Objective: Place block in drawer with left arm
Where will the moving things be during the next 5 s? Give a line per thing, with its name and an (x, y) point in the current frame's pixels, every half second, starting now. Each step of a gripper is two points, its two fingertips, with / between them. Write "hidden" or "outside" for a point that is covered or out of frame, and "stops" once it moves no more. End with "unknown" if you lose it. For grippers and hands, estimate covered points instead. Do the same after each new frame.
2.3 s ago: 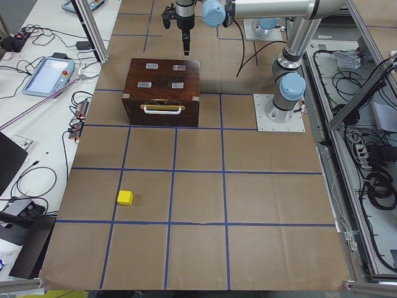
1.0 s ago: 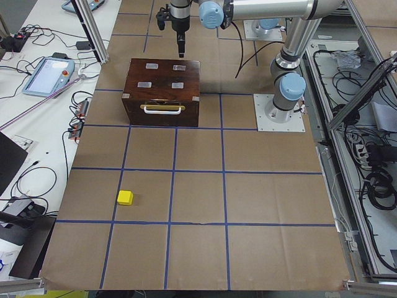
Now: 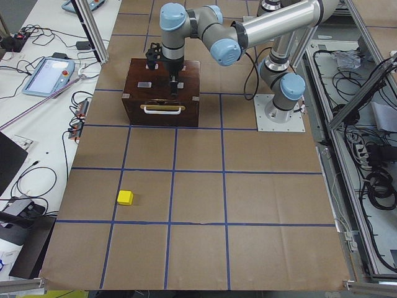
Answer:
robot's left gripper: (174, 96)/(174, 80) (165, 113)/(165, 95) (161, 116)/(161, 98) (164, 119)/(166, 100) (167, 123)/(168, 104) (167, 126)/(168, 108) (167, 128)/(168, 110) (165, 130)/(166, 112) (163, 131)/(164, 113) (161, 134)/(162, 116) (160, 136)/(161, 119)

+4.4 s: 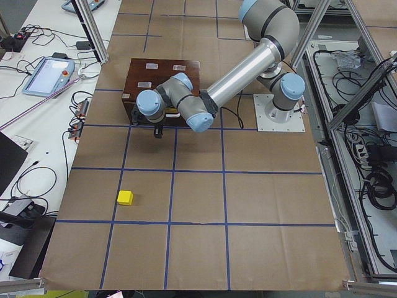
wooden drawer with white handle: (161, 109) (161, 110) (161, 113) (160, 115) (160, 117) (160, 119) stops
robot's left gripper: (161, 133)/(162, 115) (160, 136)/(161, 118) (161, 141)/(162, 123) (160, 146)/(161, 127) (159, 151)/(160, 132) (158, 159)/(159, 140) (158, 161)/(159, 142) (149, 166)/(151, 146) (132, 180)/(135, 160) (119, 197)/(123, 176) (119, 205)/(123, 184)

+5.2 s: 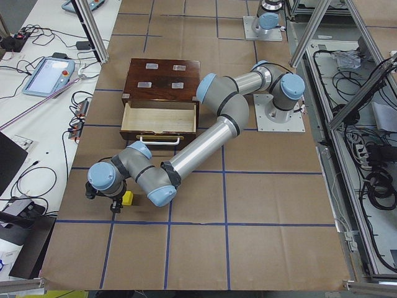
yellow block: (125, 197) (125, 197) (125, 198) (128, 191) (130, 181) (139, 163) (151, 140) (160, 124) (163, 121) (166, 119) (167, 122)
robot's left gripper: (121, 206)/(125, 185) (124, 207)/(127, 188) (125, 206)/(128, 190) (125, 204)/(127, 192) (129, 191)/(130, 179) (140, 173)/(140, 161) (154, 150)/(153, 138) (163, 124)/(162, 113) (167, 121)/(166, 111) (168, 124)/(167, 115) (166, 127)/(166, 116)

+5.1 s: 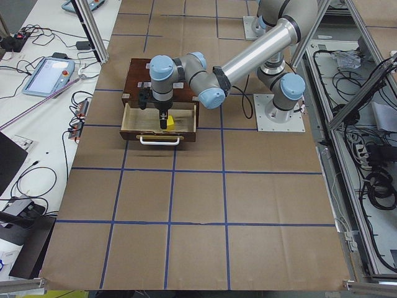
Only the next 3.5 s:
robot's left gripper: (165, 128)/(165, 113) (165, 119)/(165, 103) (166, 113)/(166, 96) (165, 113)/(165, 96) (167, 91)/(166, 76) (175, 66)/(174, 51) (184, 50)/(183, 37) (190, 52)/(190, 39)

